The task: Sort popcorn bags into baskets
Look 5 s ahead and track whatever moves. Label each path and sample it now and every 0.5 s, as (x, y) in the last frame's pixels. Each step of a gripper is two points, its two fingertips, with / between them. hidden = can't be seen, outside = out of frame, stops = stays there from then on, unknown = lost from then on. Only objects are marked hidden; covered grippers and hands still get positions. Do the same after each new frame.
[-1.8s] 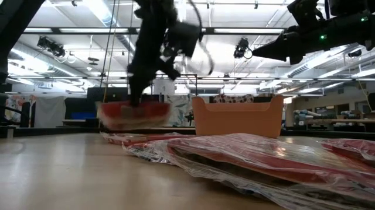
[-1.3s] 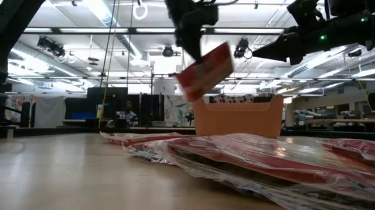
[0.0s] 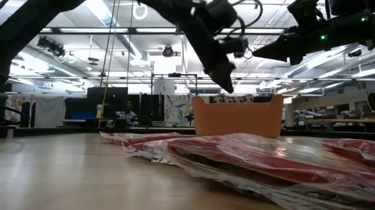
red popcorn bag: (148, 139) (148, 139) (147, 139) (148, 137) (154, 130) (173, 109) (207, 79) (216, 91) (225, 104) (233, 116) (233, 116)
robot's left gripper: (231, 91)/(233, 94) (191, 116)/(194, 117) (177, 126)/(182, 129) (161, 141)/(161, 147) (156, 138)/(156, 139) (180, 100)/(180, 100) (213, 67)/(213, 67) (233, 60)/(233, 60) (235, 87)/(236, 87) (234, 97)/(234, 100) (225, 104)/(223, 101)
robot's right gripper: (254, 54)/(254, 53) (254, 54)/(254, 53) (254, 53)/(254, 53) (254, 53)/(254, 53) (254, 53)/(254, 53) (254, 54)/(254, 53) (254, 52)/(254, 51) (261, 50)/(262, 49) (262, 51)/(263, 50) (262, 51)/(263, 50) (260, 59)/(260, 58)

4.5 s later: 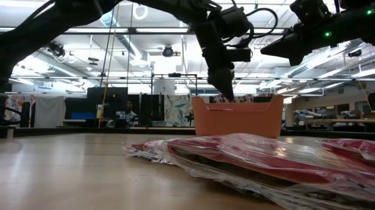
red popcorn bag: (179, 151) (179, 151) (179, 151) (179, 151) (167, 149) (143, 147) (119, 144) (117, 143) (118, 143) stops
red popcorn bag: (278, 169) (278, 169) (278, 169) (277, 169) (257, 165) (218, 158) (180, 151) (174, 151) stops
robot's left gripper: (234, 98)/(234, 100) (225, 104)/(223, 100) (223, 99)/(219, 94) (293, 74)/(301, 66) (219, 147)/(225, 154) (184, 109)/(186, 114) (167, 113)/(146, 126) (164, 119)/(144, 130) (142, 129)/(123, 140) (124, 100)/(114, 110) (101, 117)/(102, 125)
robot's right gripper: (262, 51)/(263, 50) (258, 60)/(259, 59) (253, 65)/(253, 65) (266, 73)/(265, 74) (286, 68)/(283, 69) (307, 60)/(302, 62) (324, 52)/(318, 54) (333, 48)/(326, 50) (336, 47)/(330, 50) (335, 43)/(329, 46) (335, 43)/(329, 46)

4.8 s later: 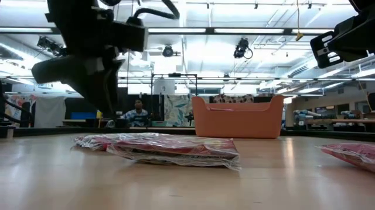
red popcorn bag: (120, 142) (120, 142) (119, 142) (118, 142) (117, 141) (115, 135) (129, 126) (143, 122) (151, 121) (170, 120) (198, 70)
red popcorn bag: (174, 151) (174, 151) (174, 151) (174, 151) (174, 151) (176, 150) (184, 152) (187, 153) stops
robot's left gripper: (117, 105)/(110, 115) (98, 132)/(102, 137) (122, 111)/(123, 111) (138, 134)/(141, 139) (118, 145)/(119, 152) (105, 137)/(105, 137) (113, 117)/(113, 117) (130, 105)/(130, 105) (138, 103)/(138, 103) (145, 69)/(144, 75) (147, 41)/(146, 48)
robot's right gripper: (335, 43)/(329, 46) (336, 43)/(329, 46) (336, 43)/(329, 46) (336, 42)/(329, 44) (336, 42)/(329, 45) (338, 41)/(331, 44) (294, 49)/(288, 51) (201, 87)/(198, 82) (191, 114)/(190, 107) (203, 110)/(203, 109) (223, 61)/(223, 61)

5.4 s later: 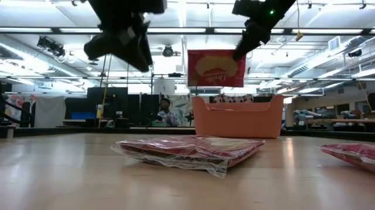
red popcorn bag: (216, 68) (232, 89) (238, 104) (240, 111) stops
red popcorn bag: (187, 153) (187, 153) (187, 153) (187, 153) (187, 153) (187, 153) (187, 153) (188, 145) (190, 143) (199, 126) (218, 84)
robot's left gripper: (151, 64)/(148, 71) (152, 69)/(148, 71) (155, 52)/(149, 49) (158, 48)/(152, 44) (166, 56)/(162, 52) (174, 76)/(174, 72) (183, 119)/(181, 114) (177, 153)/(177, 153) (181, 152)/(181, 152) (177, 89)/(175, 87) (180, 71)/(175, 69)
robot's right gripper: (235, 58)/(235, 58) (246, 77)/(246, 77) (255, 107)/(255, 107) (256, 95)/(258, 95) (238, 67)/(237, 70) (249, 59)/(237, 61) (260, 109)/(240, 103) (263, 132)/(239, 117) (248, 146)/(232, 131) (238, 115)/(236, 112) (244, 68)/(243, 66)

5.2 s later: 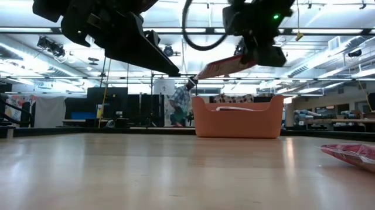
red popcorn bag: (226, 67) (231, 83) (236, 102) (239, 107) stops
red popcorn bag: (360, 156) (360, 156) (360, 156) (360, 156) (354, 155) (326, 149) (298, 144) (281, 140) (282, 140) (278, 130) (263, 105)
robot's left gripper: (179, 72)/(174, 70) (179, 73)/(175, 70) (178, 73)/(175, 69) (165, 84)/(161, 80) (154, 78)/(148, 75) (162, 81)/(159, 79) stops
robot's right gripper: (245, 62)/(244, 61) (244, 80)/(244, 79) (243, 102)/(243, 97) (257, 92)/(251, 90) outside outside/(358, 149) (278, 104)/(268, 99) (268, 115)/(264, 111) (272, 136)/(268, 127) (285, 146)/(282, 143) (265, 104)/(264, 102)

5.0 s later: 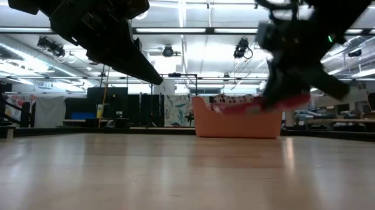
red popcorn bag: (263, 105) (249, 79) (238, 94) (237, 100) (239, 103) stops
robot's left gripper: (162, 82)/(160, 80) (162, 82)/(160, 79) (163, 82)/(161, 80) (161, 84)/(159, 82) (147, 37)/(144, 36) (141, 26)/(141, 26) (120, 37)/(120, 37) (105, 34)/(105, 33) (102, 25)/(102, 25) (97, 22)/(97, 22) (92, 19)/(92, 19)
robot's right gripper: (265, 104)/(264, 102) (251, 77)/(250, 76) (234, 87)/(234, 86) (242, 87)/(243, 84) (255, 66)/(256, 67) (268, 53)/(267, 56) (284, 36)/(281, 40) (286, 37)/(283, 42) (289, 61)/(286, 65) (293, 42)/(290, 47) (291, 54)/(288, 59)

